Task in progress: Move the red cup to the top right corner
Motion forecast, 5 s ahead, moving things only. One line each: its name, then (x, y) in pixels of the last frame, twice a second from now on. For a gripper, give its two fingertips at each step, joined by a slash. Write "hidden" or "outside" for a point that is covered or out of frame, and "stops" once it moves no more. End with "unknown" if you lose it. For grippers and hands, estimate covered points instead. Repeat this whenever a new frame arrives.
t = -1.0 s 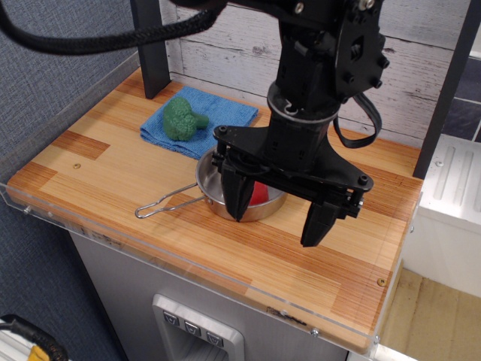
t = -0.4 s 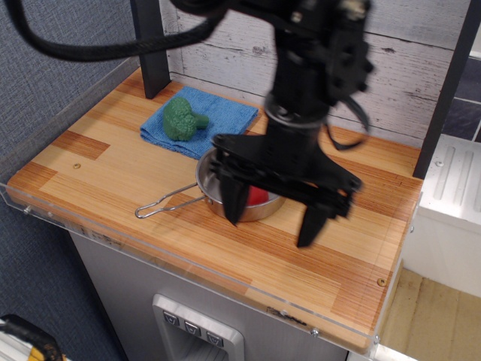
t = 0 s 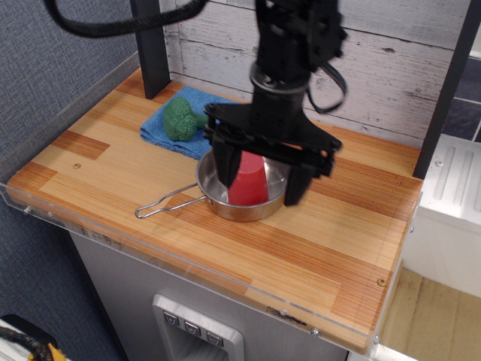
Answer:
red cup: (248, 179) (248, 179) (248, 179) (248, 179) (248, 179) (252, 175) (266, 150) (280, 125) (330, 121) (334, 131) (339, 141)
black gripper: (227, 187)/(291, 205) (220, 168)/(277, 186) (218, 159)/(270, 177) (223, 165)/(274, 183) (222, 173)/(274, 189) (228, 171)/(270, 182) (241, 144)/(287, 155) (254, 116)/(303, 127) (307, 115)/(352, 122) (313, 123)/(356, 132) (319, 132)/(359, 142)

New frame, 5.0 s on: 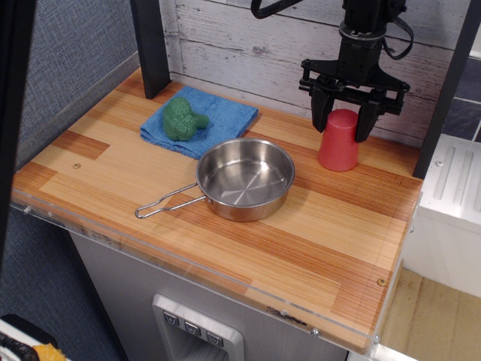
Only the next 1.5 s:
black gripper: (319, 132)/(359, 142) (307, 124)/(361, 137) (283, 92)/(343, 108) (196, 86)/(262, 97)

